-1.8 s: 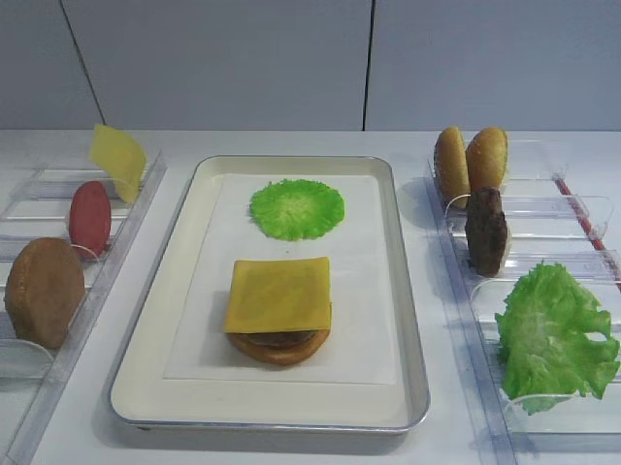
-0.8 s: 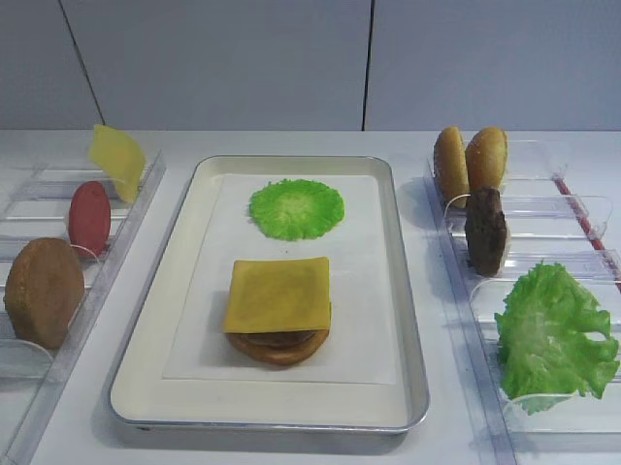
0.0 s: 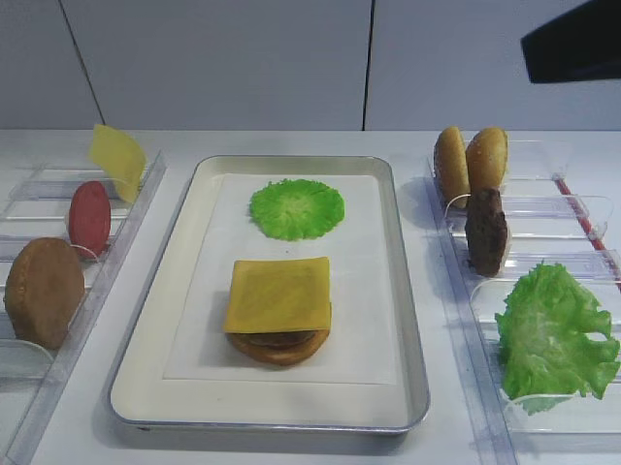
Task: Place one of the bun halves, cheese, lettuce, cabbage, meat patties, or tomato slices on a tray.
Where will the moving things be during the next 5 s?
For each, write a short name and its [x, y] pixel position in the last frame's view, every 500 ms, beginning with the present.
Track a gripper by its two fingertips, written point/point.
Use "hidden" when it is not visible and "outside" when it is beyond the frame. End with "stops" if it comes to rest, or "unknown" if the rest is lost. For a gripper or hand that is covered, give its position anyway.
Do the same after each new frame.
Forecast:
sesame top bun: [451, 167] [451, 167] [451, 167] [451, 167] [451, 167] [451, 167] [451, 167] [451, 167] [447, 151] [443, 94] [499, 74]
black robot gripper: [525, 48]/[532, 78] [452, 32]/[486, 48] [414, 52]/[490, 48] [415, 92]/[478, 89] [416, 128]/[471, 125] [422, 148]/[468, 145] [431, 150]/[462, 147] [433, 149]/[460, 146] [431, 133]/[456, 129] [428, 71]/[455, 67] [479, 37]/[505, 34]

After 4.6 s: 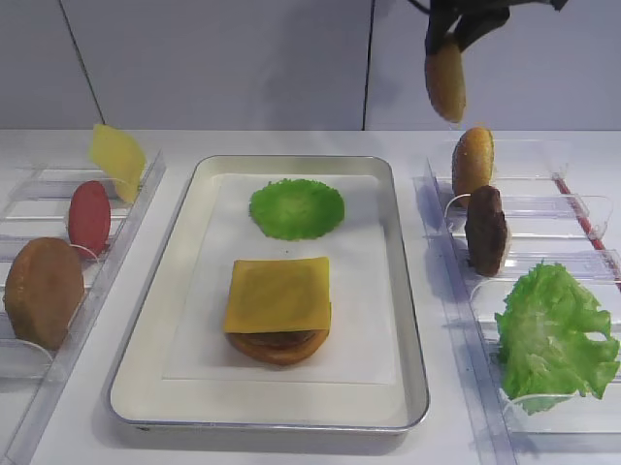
sesame top bun: [445, 78] [513, 73] [541, 176] [458, 196] [375, 215] [292, 235] [280, 250] [272, 264] [273, 271] [270, 277] [271, 278]
black robot gripper: [431, 54]/[459, 50] [490, 33]/[517, 30] [522, 131]/[548, 138] [449, 150]/[473, 160] [375, 170]/[397, 183] [302, 189]/[321, 206] [289, 205]/[309, 223] [281, 220]/[301, 238] [281, 226]/[302, 244] [279, 232]/[301, 252] [278, 232]/[303, 254]

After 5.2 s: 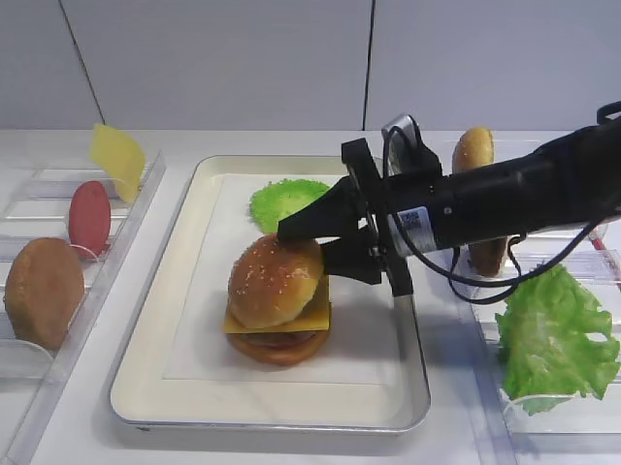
sesame top bun: [276, 281] [288, 290] [285, 286] stops
black robot gripper: [278, 232]/[309, 262] [282, 244]/[325, 276] [282, 235]/[322, 264] [277, 249]/[318, 264] [291, 238]/[332, 246] [335, 185]/[378, 181] [404, 113]/[455, 99] [494, 91]/[550, 73] [613, 132]/[619, 121] outside outside

